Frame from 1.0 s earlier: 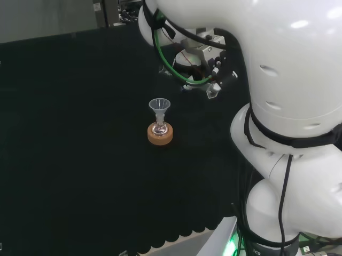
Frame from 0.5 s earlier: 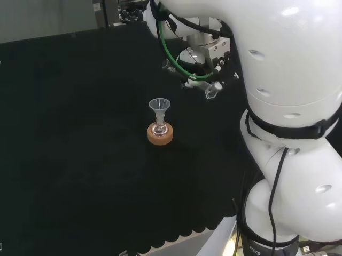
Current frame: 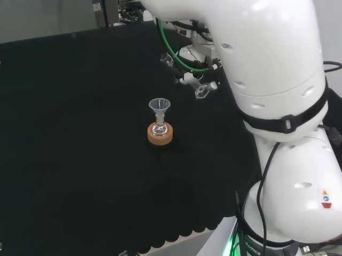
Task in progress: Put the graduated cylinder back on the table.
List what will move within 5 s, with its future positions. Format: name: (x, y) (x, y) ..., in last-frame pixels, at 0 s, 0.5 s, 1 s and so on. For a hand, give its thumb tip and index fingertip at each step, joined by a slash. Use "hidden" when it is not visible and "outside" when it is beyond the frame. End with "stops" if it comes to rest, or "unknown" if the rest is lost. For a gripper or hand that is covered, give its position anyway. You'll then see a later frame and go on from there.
clear glass graduated cylinder: (184, 75) (181, 70) (189, 60) (194, 29) (184, 19) (177, 47) (170, 75) (171, 76) stops
five-fingered robot hand: (176, 81)/(172, 70) (174, 74)/(173, 65) (182, 63)/(181, 52) (186, 31)/(186, 21) (176, 21)/(176, 11) (169, 48)/(169, 40) (162, 76)/(162, 68) (164, 77)/(163, 69) (164, 78)/(164, 70) (164, 79)/(163, 70) (165, 78)/(161, 67)

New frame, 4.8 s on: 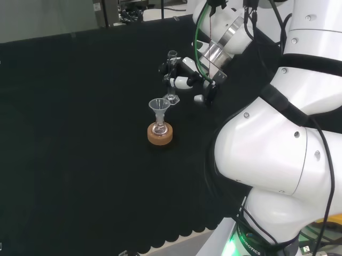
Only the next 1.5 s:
five-fingered robot hand: (165, 79)/(161, 70) (165, 77)/(161, 63) (169, 66)/(167, 47) (181, 49)/(180, 29)

